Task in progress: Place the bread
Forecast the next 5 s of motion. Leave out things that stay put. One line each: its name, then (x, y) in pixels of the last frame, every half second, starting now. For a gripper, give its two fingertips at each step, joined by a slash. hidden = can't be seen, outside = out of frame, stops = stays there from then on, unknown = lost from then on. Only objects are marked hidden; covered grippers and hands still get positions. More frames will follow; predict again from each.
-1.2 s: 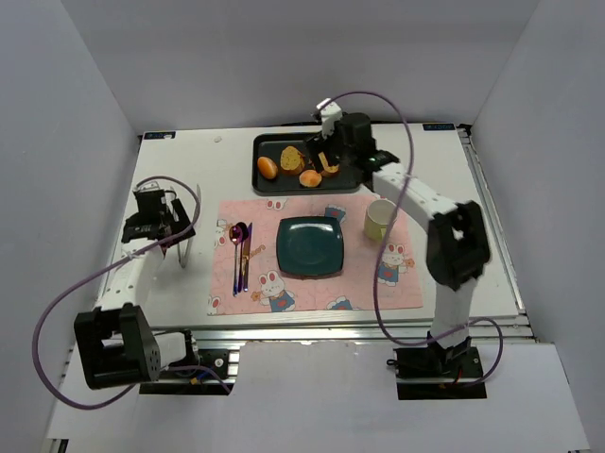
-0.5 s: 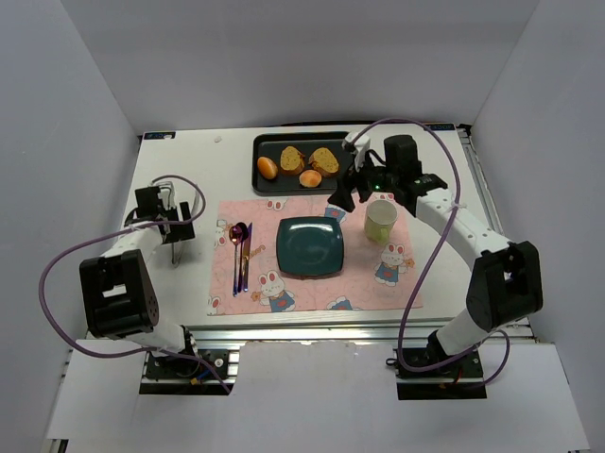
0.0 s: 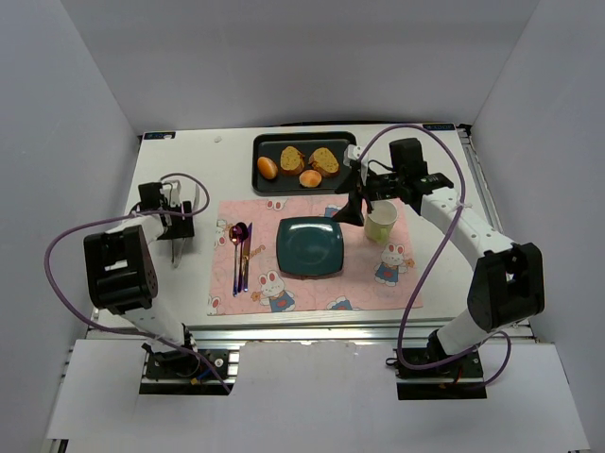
metal tongs: (181, 226) (180, 223) (241, 183) (261, 178) (255, 180) (254, 178) (256, 177) (259, 177) (261, 179) stops
robot's left gripper: (170, 236)/(192, 234) (182, 227)/(184, 227) (244, 180)/(245, 179) (263, 183)/(267, 178) (254, 186)/(264, 180) (250, 181)/(261, 174) (253, 184)/(266, 177) (253, 187)/(268, 179) (255, 188)/(269, 180) (261, 189)/(269, 184) (261, 183)/(268, 178)
robot's right gripper: (330, 218)/(334, 193) (336, 214)/(341, 189) (341, 207)/(348, 183) (345, 204)/(351, 180) (345, 203)/(351, 180) (345, 205)/(351, 182) (346, 207)/(352, 184) (348, 209)/(354, 187) stops

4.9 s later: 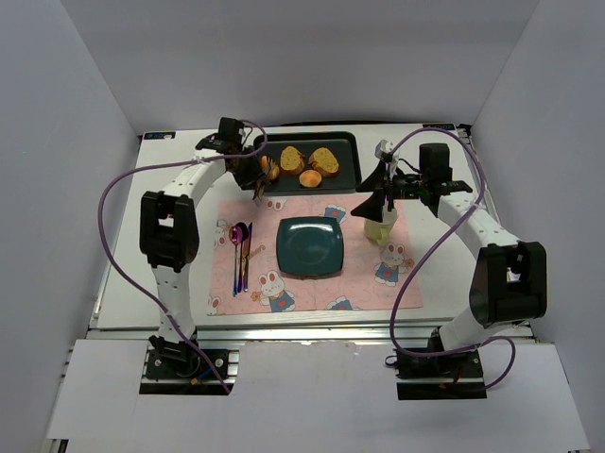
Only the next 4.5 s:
oval bread roll: (268, 168) (276, 181) (307, 228) (311, 240) stops
metal tongs: (263, 179) (263, 201) (282, 245) (286, 249) (285, 239) (272, 225) (219, 212) (178, 225) stops
robot's left gripper: (262, 187)/(269, 183) (262, 208)/(269, 203) (282, 255)/(290, 252) (280, 259)/(294, 254) (277, 242)/(292, 237) (268, 229)/(276, 227) (205, 206)/(208, 205) (173, 234)/(176, 234) (170, 235)/(189, 236) (159, 229)/(187, 227)

